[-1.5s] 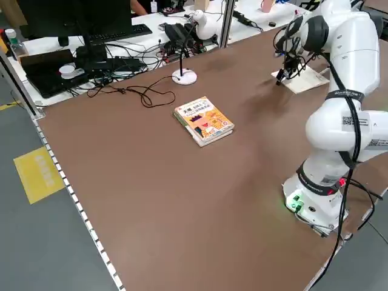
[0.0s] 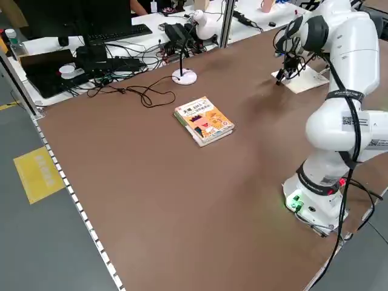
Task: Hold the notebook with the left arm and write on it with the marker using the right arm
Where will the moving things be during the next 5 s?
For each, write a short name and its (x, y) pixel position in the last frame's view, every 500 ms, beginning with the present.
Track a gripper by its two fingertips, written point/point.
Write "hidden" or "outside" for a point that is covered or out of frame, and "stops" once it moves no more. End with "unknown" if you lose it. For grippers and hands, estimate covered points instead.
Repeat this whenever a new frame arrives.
white marker: (327, 69) (326, 68) (324, 67) hidden hidden hidden hidden (327, 45) (325, 50) (322, 56) (321, 58)
left gripper: (278, 84)/(291, 76) (278, 84)/(291, 76) (278, 84)/(291, 76) (277, 84)/(290, 75) (276, 83)/(290, 75) (274, 76)/(288, 69) (271, 60)/(284, 54) (266, 46)/(279, 40) (254, 36)/(268, 31) (242, 26)/(257, 22) (232, 21)/(249, 17)
right gripper: (333, 68)/(331, 65) (332, 66)/(330, 63) (332, 63)/(329, 60) (332, 56)/(330, 53) (332, 48)/(330, 45) (332, 44)/(330, 40) (333, 44)/(331, 39) (334, 44)/(331, 38) (337, 41)/(332, 35) (340, 39)/(334, 31) (342, 35)/(334, 27)

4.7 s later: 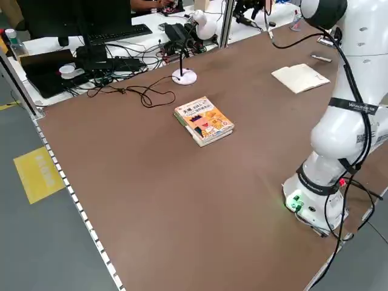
left gripper: (237, 22)/(253, 18) (229, 20)/(246, 17) (221, 19)/(239, 16) (213, 17)/(232, 15) (217, 14)/(237, 11) (221, 14)/(241, 10) (224, 17)/(244, 13) (226, 19)/(246, 15) stops
right gripper: (341, 38)/(334, 30) (343, 34)/(334, 25) (344, 29)/(335, 20) (346, 24)/(335, 15) (344, 20)/(333, 12) stops

